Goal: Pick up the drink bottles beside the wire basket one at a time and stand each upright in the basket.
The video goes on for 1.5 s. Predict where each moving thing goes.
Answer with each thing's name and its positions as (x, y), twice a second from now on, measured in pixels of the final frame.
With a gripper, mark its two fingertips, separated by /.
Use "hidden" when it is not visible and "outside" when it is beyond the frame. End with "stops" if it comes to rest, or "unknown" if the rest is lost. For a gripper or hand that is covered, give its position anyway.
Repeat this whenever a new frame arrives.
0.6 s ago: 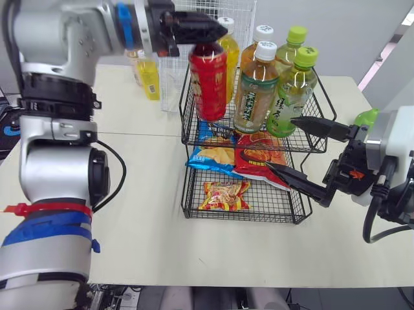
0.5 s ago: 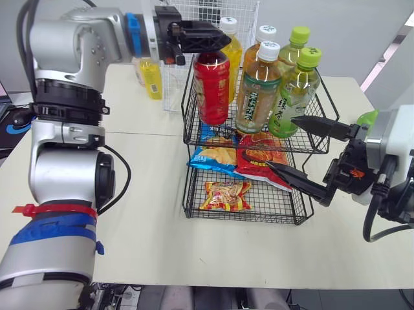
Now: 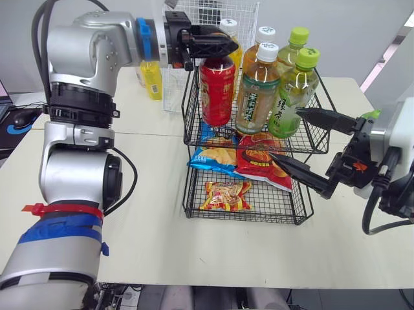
red-labelled drink bottle with orange cap: (217, 81) (223, 84) (224, 85) (226, 85)
left gripper: (239, 46)/(228, 33) (245, 56)/(232, 34) (196, 59)/(177, 39) (148, 63)/(122, 43)
right gripper: (296, 111)/(268, 154) (298, 108)/(270, 149) (340, 88)/(342, 133) (382, 67)/(413, 116)

